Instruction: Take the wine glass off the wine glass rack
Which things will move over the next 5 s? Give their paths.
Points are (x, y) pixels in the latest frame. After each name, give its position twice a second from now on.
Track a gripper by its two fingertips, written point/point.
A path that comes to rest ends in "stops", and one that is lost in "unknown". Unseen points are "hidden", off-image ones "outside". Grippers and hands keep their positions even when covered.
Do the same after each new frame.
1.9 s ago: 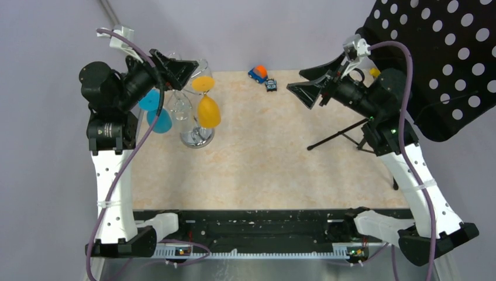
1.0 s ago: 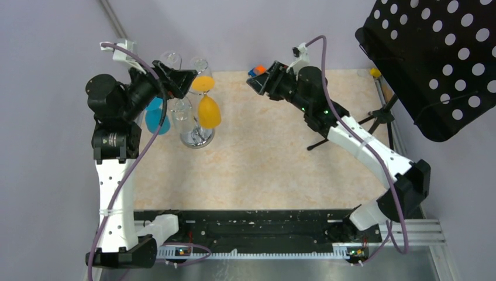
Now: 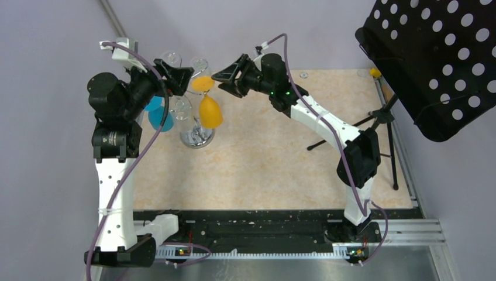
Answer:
orange wine glass: (208, 105) (204, 105) (203, 105) (209, 101) (205, 103) (209, 100) (208, 99) (202, 99) (201, 95) (205, 90) (221, 91)
robot's left gripper: (169, 67)/(192, 68) (166, 69)/(189, 71) (167, 70)/(191, 73) (167, 70)/(191, 73) (166, 70)/(191, 72) (166, 71)/(190, 73) (165, 71)/(190, 73) (161, 70)/(187, 71) (161, 71)/(186, 71) (166, 72)/(191, 74) (178, 74)/(199, 76)
robot's right gripper: (212, 78)/(218, 86) (207, 85)/(209, 88) (208, 82)/(210, 85) (210, 77)/(212, 79) (207, 82)/(210, 85) (210, 79)/(210, 79) (210, 78)/(210, 78) (203, 79)/(203, 79) (201, 77)/(201, 78) (208, 71)/(208, 71) (224, 71)/(225, 71)

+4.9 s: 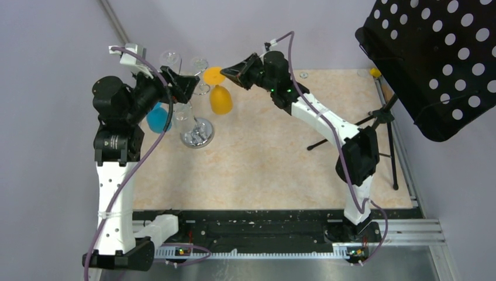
orange wine glass: (219, 92) (239, 85) (250, 79) (255, 54) (259, 35) (257, 30) (252, 32) (250, 37) (254, 69) (254, 102) (253, 110)
robot's left gripper: (176, 74)/(198, 77) (210, 70)/(226, 82) (233, 67)/(245, 78) (222, 53)/(226, 41) (236, 44)/(231, 31) (231, 26)/(230, 25) (228, 21)/(228, 21) (234, 27)/(234, 27) (251, 54)/(251, 54) (265, 100)/(265, 100) (263, 105)/(263, 105)
robot's right gripper: (222, 72)/(223, 72) (246, 63)/(246, 64) (262, 60)/(262, 61) (282, 29)/(282, 30) (286, 22)/(286, 23) (293, 19)/(293, 19) (291, 26)/(289, 27) (277, 57)/(280, 69) (271, 89)/(281, 91) (294, 98)/(307, 100) (297, 102)/(310, 104)

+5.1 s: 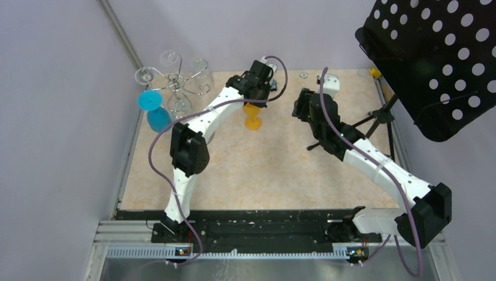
blue wine glass: (156, 112) (156, 112) (156, 112) (156, 112) (156, 112) (156, 112) (156, 112) (156, 112) (154, 114) (150, 116) (146, 108)
robot's left gripper: (262, 105)/(262, 105) (257, 98)/(268, 101) (232, 61)/(253, 65) (159, 74)/(183, 64) (148, 86)/(167, 71) (136, 96)/(152, 79) (131, 105)/(143, 86) (141, 114)/(148, 98) (144, 110)/(147, 100) (144, 102)/(144, 102) (140, 92)/(140, 92)
robot's right gripper: (297, 102)/(310, 104) (296, 103)/(310, 105) (289, 103)/(309, 106) (283, 106)/(305, 106) (283, 115)/(304, 116) (278, 119)/(294, 122) (277, 118)/(292, 119) (280, 115)/(295, 117) stops

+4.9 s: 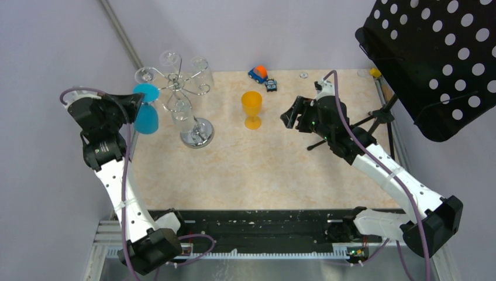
blue wine glass: (146, 109) (144, 99) (155, 96) (160, 106) (148, 121) (129, 91) (173, 65) (235, 62) (242, 56) (243, 55) (247, 52)
robot's left gripper: (142, 94)/(142, 94) (138, 85)/(138, 85) (147, 83)/(147, 83) (152, 90)/(152, 90) (141, 103)/(141, 103) (120, 81)/(120, 81) (142, 49)/(142, 49) (215, 48)/(215, 48) (214, 42)/(214, 42) (205, 42)/(205, 42) (207, 50)/(196, 43)
robot's right gripper: (283, 115)/(298, 117) (285, 114)/(300, 116) (286, 113)/(301, 115) (284, 115)/(301, 117) (284, 116)/(301, 118) (283, 118)/(300, 120) (271, 104)/(286, 104) (272, 83)/(275, 84) (271, 75)/(272, 78) (269, 68)/(266, 66) (272, 64)/(272, 64)

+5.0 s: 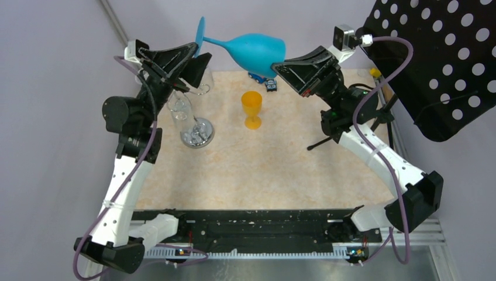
blue wine glass: (247, 52) (269, 42) (288, 81) (288, 109) (288, 116) stops
robot's left gripper: (208, 52)/(196, 43) (206, 77)/(203, 66) (173, 87)/(185, 77) (171, 94)/(186, 85) (170, 92)/(187, 83) (168, 95)/(186, 85) (160, 110)/(179, 98) (164, 110)/(174, 102) (164, 107)/(175, 98) (150, 111)/(163, 101) (129, 117)/(145, 105)
robot's right gripper: (272, 63)/(272, 63) (281, 48)/(281, 48) (289, 80)/(289, 80) (284, 109)/(284, 109) (280, 114)/(280, 114) (278, 110)/(283, 108) (269, 100)/(279, 97) (248, 94)/(258, 95) (212, 101)/(218, 109) (190, 101)/(194, 109) (186, 96)/(191, 104)

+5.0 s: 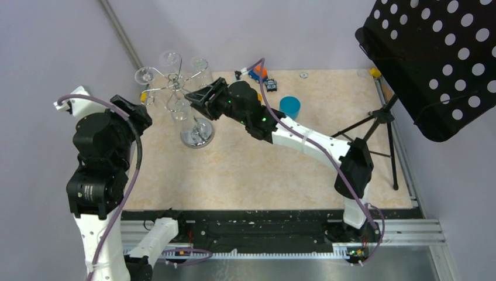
clear wine glass: (182, 116) (182, 116) (181, 116) (180, 115) (181, 114) (185, 114) (185, 116) (181, 116) (176, 116) (172, 107) (176, 105)
robot's left gripper: (128, 118)/(143, 106) (118, 121)/(134, 108) (118, 123)/(135, 110) (116, 125)/(133, 112) (116, 125)/(133, 112) (116, 125)/(133, 112) (116, 125)/(133, 112) (117, 125)/(134, 111) stops
robot's right gripper: (186, 97)/(191, 104) (186, 101)/(190, 106) (182, 102)/(185, 105) (183, 104)/(184, 105) (184, 103)/(186, 105) (185, 103)/(185, 103) (185, 104)/(185, 105) (181, 104)/(181, 104) (176, 105)/(176, 105) (175, 100)/(175, 100) (180, 97)/(180, 97)

